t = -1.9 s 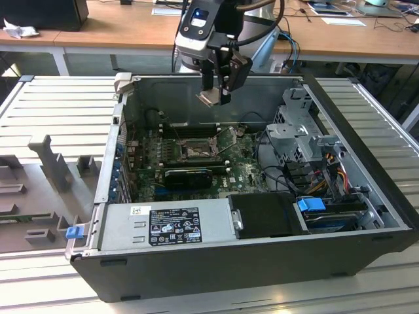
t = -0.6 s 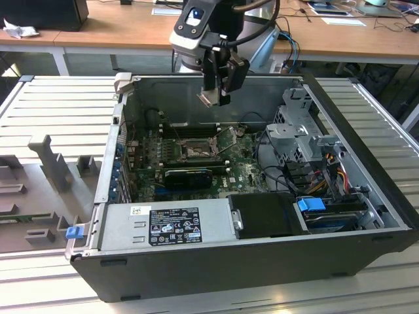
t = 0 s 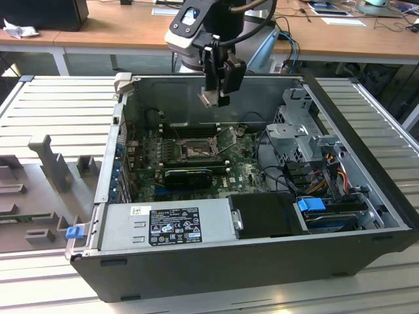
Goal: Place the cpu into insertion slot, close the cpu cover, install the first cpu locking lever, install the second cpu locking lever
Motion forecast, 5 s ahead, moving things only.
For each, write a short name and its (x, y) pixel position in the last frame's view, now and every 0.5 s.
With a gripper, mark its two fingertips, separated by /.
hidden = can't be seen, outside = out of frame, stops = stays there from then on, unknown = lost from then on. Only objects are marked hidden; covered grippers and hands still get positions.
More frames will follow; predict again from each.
silver CPU chip: (211, 98) (211, 99) (211, 101) (211, 105) (211, 109) (210, 114) (209, 120) (208, 124) (205, 127) (202, 130) (200, 133)
gripper: (222, 106)/(212, 92) (221, 107)/(213, 93) (220, 109)/(215, 95) (219, 113)/(215, 99) (218, 119)/(215, 105) (217, 123)/(214, 109) (216, 128)/(213, 114) (215, 132)/(211, 118) (211, 135)/(208, 122) (208, 138)/(205, 124) (206, 140)/(203, 127)

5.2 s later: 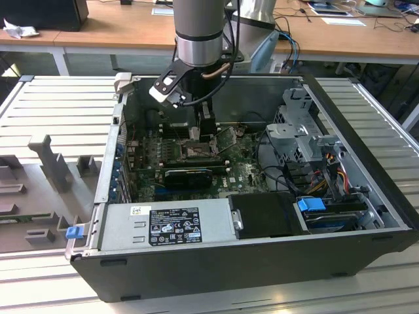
silver CPU chip: (199, 134) (198, 136) (198, 139) (197, 141) (197, 143) (197, 145) (197, 146) stops
gripper: (205, 141)/(202, 128) (203, 145)/(201, 132) (203, 149)/(200, 135) (202, 150)/(200, 136) (201, 151)/(199, 137) (200, 153)/(199, 140) (200, 155)/(199, 142) stops

